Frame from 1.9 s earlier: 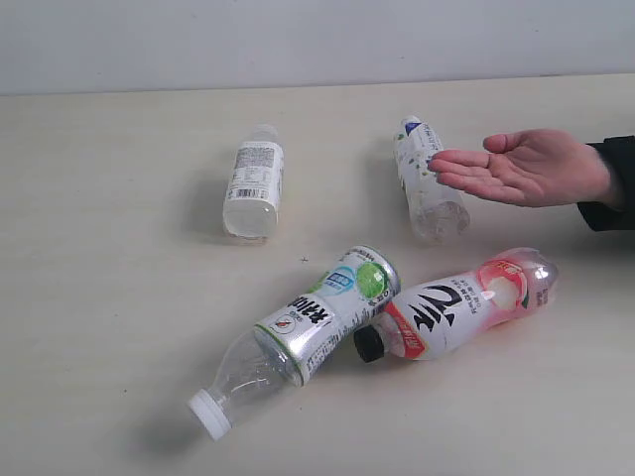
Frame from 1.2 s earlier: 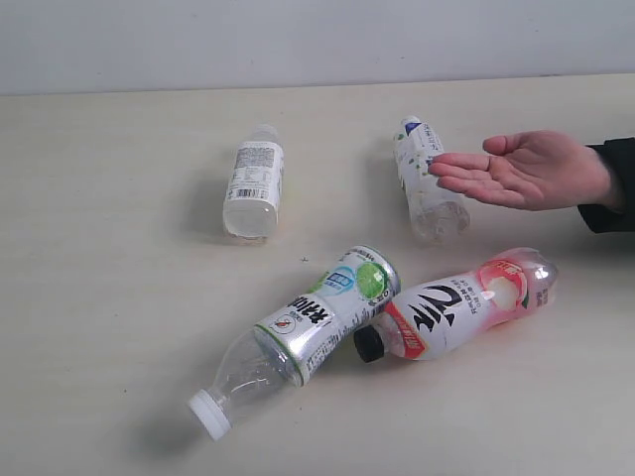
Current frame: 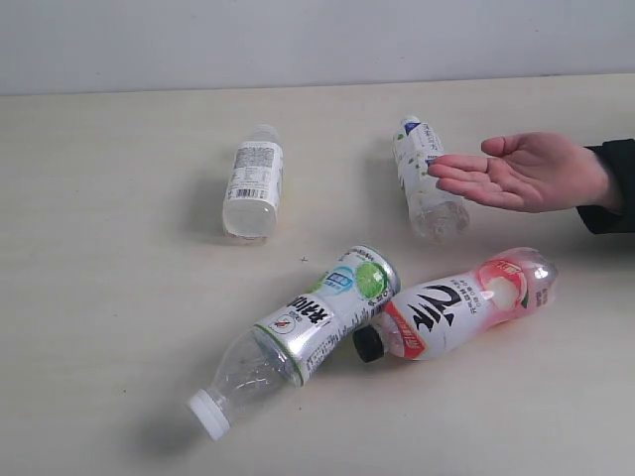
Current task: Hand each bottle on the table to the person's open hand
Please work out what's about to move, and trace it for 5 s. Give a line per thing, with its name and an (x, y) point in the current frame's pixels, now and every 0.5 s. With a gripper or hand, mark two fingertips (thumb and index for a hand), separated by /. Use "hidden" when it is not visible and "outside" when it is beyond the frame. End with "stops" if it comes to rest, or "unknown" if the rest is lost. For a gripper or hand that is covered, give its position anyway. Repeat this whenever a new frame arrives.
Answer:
clear bottle with lime label: (302, 335) (302, 335) (302, 335) (301, 336) (301, 336) (299, 331) (294, 319) (298, 297) (351, 212) (473, 131) (546, 100)
pink bottle with black cap: (459, 305) (459, 305) (459, 305) (459, 305) (459, 305) (458, 304) (456, 299) (453, 295) stops
black robot gripper: outside outside (335, 323)/(294, 284) (335, 346)/(289, 301) (332, 361)/(285, 315) (325, 360)/(282, 315) (321, 347)/(278, 304) (325, 324)/(280, 284) (385, 238)/(317, 209) (523, 144)/(426, 143) (601, 100)/(500, 122)
person's hand: (481, 146)/(433, 160) (482, 147)/(432, 161) (482, 149)/(432, 163) (480, 151)/(430, 166) (479, 154)/(429, 169) stops

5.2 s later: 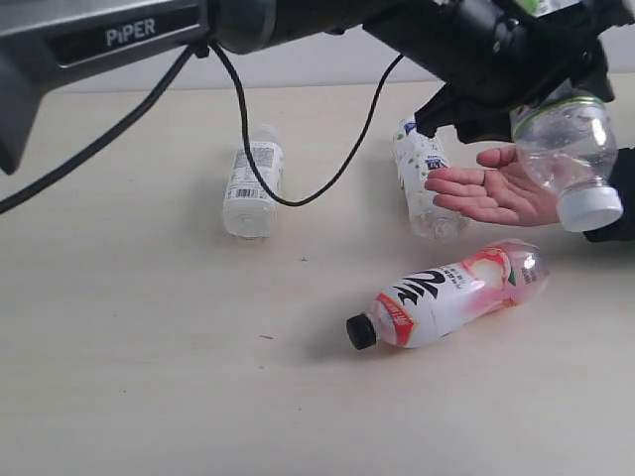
clear bottle with lime label: (550, 101) (539, 121) (528, 141) (518, 161) (521, 158) (532, 150) (571, 109) hidden hidden hidden hidden
black robot gripper: (602, 97)/(508, 124) (591, 118)/(499, 143) (580, 138)/(491, 162) (570, 159)/(482, 181) (565, 153)/(464, 182) (533, 155)/(443, 166) (437, 139)/(406, 136) (324, 134)/(315, 135) (229, 103)/(219, 103) (235, 108)/(206, 108) (267, 117)/(177, 115)
person's hand: (477, 158)/(429, 174) (478, 160)/(431, 177) (479, 162)/(433, 179) (480, 165)/(435, 182) (479, 149)/(430, 167) (489, 128)/(453, 136) (514, 89)/(486, 105) outside outside outside (477, 119)/(442, 124)

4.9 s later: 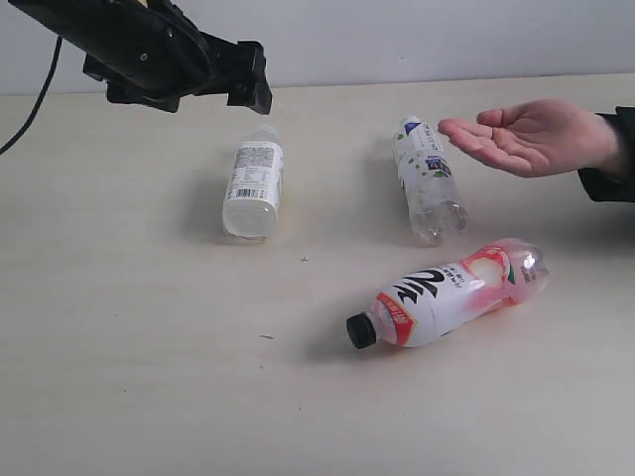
bottle with white barcode label: (254, 183) (253, 183) (252, 183) (251, 183) (247, 174) (243, 164) (290, 146) (415, 114) (515, 83) (520, 125) (531, 136)
black robot gripper: (267, 113)/(174, 111) (270, 134)/(192, 133) (273, 155)/(210, 154) (276, 176)/(228, 176) (272, 164)/(223, 163) (269, 152)/(218, 151) (319, 128)/(264, 130) (448, 88)/(386, 94) (556, 48)/(476, 64) (556, 94)/(485, 112) (537, 111)/(480, 125)
person's hand: (477, 118)/(442, 123) (478, 122)/(442, 126) (478, 125)/(442, 130) (478, 129)/(443, 133) (477, 131)/(443, 135) (476, 133)/(443, 137) (476, 135)/(443, 139) (477, 136)/(443, 143) (483, 142)/(446, 153) (483, 143)/(444, 153) (493, 130)/(454, 142)

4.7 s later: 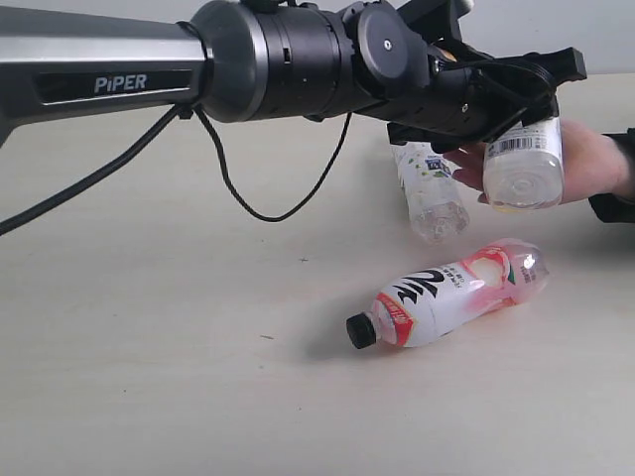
bottle with white barcode label: (522, 142) (537, 133) (552, 124) hidden hidden hidden hidden hidden hidden hidden hidden
black robot gripper: (557, 112)/(488, 131) (523, 111)/(474, 121) (490, 109)/(459, 111) (341, 154)/(329, 154) (219, 250)/(236, 182) (123, 278)/(143, 193) (23, 288)/(38, 204) (36, 258)/(45, 202) (76, 216)/(80, 196) (96, 260)/(116, 229) (116, 271)/(133, 244)
person's hand: (483, 143)/(443, 154) (500, 122)/(462, 134) (517, 101)/(480, 114) (633, 67)/(618, 79) outside outside (539, 72)/(505, 55) (508, 93)/(471, 87) (470, 119)/(429, 128) stops

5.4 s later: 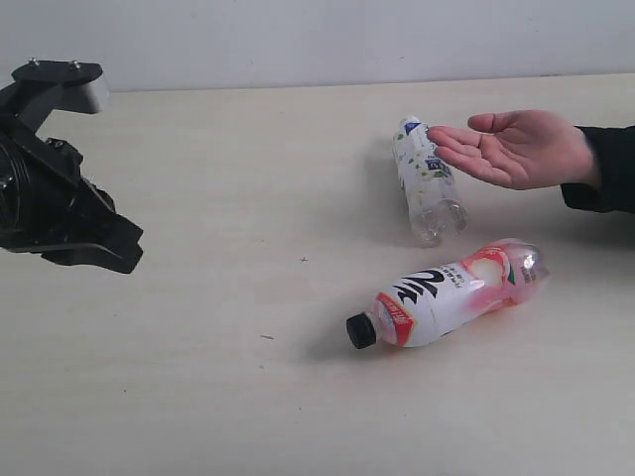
pink bottle with black cap: (451, 295) (451, 295) (451, 295) (451, 295) (451, 295) (451, 295) (451, 295) (451, 295) (441, 300) (462, 249) (521, 138)
black robot gripper: (132, 271)/(142, 250) (179, 276)/(190, 255) (216, 269)/(229, 247) (263, 272)/(284, 249) (321, 294)/(336, 255) (410, 310)/(406, 253) (455, 332)/(422, 281) (457, 340)/(424, 286) (437, 348)/(411, 293) (471, 300)/(423, 250) (558, 183)/(476, 164)

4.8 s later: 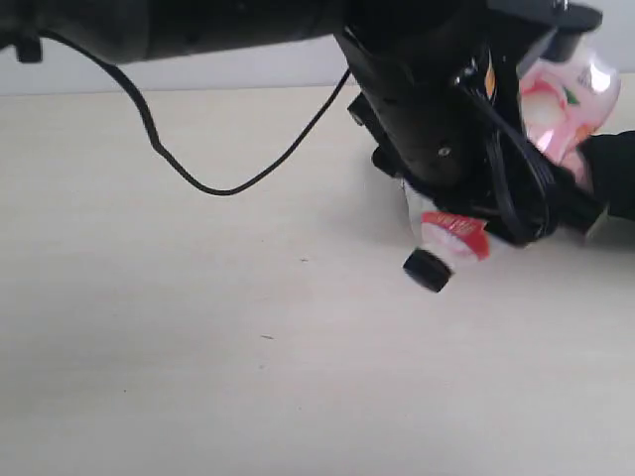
pink bottle with black cap: (516, 162) (528, 103) (531, 102) (527, 141) (527, 143) (531, 153) (523, 149) (600, 81) hidden hidden hidden
black robot gripper: (546, 220)/(466, 178) (575, 128)/(491, 142) (583, 112)/(497, 150) (575, 147)/(491, 188) (576, 149)/(491, 190) (591, 145)/(481, 201) (603, 159)/(486, 209) (608, 118)/(468, 143) (433, 103)/(367, 124) (220, 161)/(211, 171) (61, 256)/(55, 242)
person's hand: (464, 129)/(431, 134) (469, 132)/(432, 140) (472, 139)/(434, 149) (474, 148)/(437, 161) (475, 150)/(437, 163) (478, 152)/(440, 166) (483, 141)/(446, 154) (587, 86)/(539, 104) outside outside outside

